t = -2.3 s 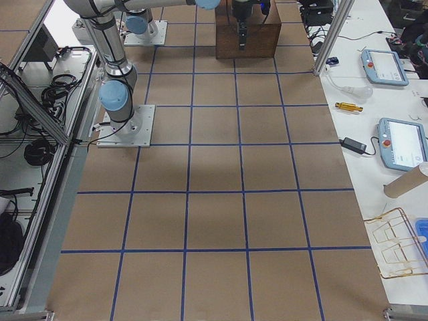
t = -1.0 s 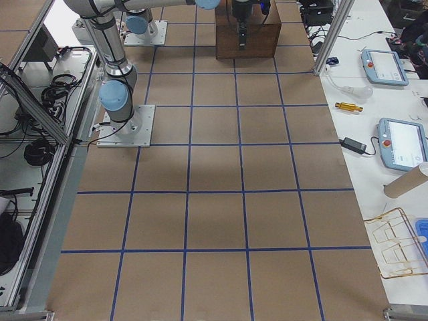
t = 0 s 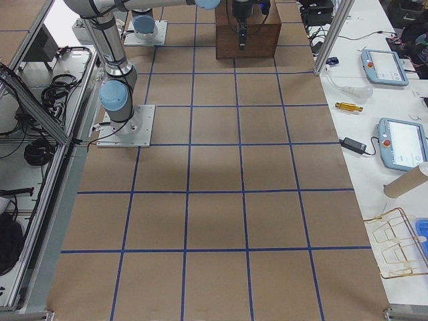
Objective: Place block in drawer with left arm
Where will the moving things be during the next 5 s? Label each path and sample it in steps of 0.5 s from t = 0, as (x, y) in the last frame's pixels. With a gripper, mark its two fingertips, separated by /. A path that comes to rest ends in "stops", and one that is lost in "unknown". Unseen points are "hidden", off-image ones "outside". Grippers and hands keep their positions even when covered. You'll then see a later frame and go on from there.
robot's left gripper: outside outside/(213, 2) (211, 5)/(213, 8) (211, 11)/(212, 13) (211, 15)/(212, 17) stops

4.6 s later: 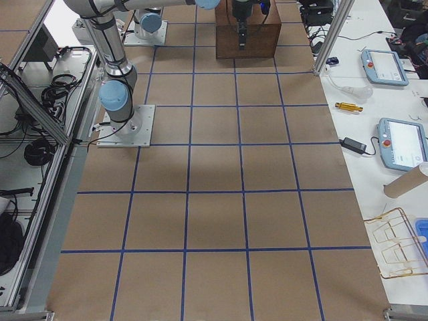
robot's left gripper: (212, 19)/(213, 21) (212, 18)/(212, 20) (211, 16)/(212, 19) (211, 14)/(212, 16) (210, 12)/(211, 14) (209, 10)/(211, 12) (209, 9)/(211, 11) (209, 9)/(211, 11) (209, 7)/(211, 10) (211, 5)/(213, 8) outside/(214, 0)

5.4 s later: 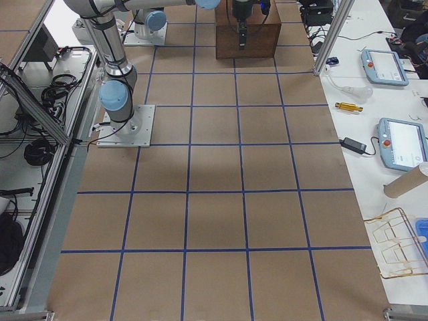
robot's left gripper: outside outside outside (215, 1)/outside (212, 6)/(201, 3) (210, 7)/(199, 3) (208, 8)/(197, 5) (207, 10)/(196, 7) (205, 11)/(197, 8) (205, 7)/(199, 6) outside

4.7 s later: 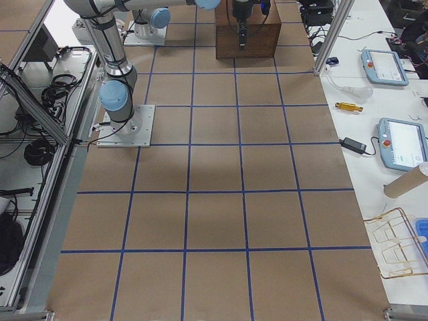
robot's left gripper: (208, 4)/(201, 2) outside outside (222, 2)/outside (219, 8)/(212, 5) (219, 10)/(211, 8) (217, 12)/(210, 10) (216, 15)/(208, 12) (214, 17)/(207, 15) (217, 16)/(207, 13) (223, 5)/(210, 3)

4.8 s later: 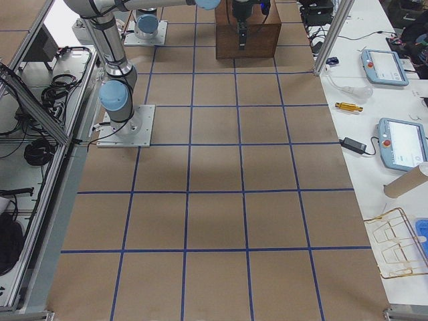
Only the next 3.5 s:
robot's left gripper: (222, 9)/(209, 7) outside (219, 1)/(208, 2) (214, 2)/(207, 5) outside/(209, 4) stops

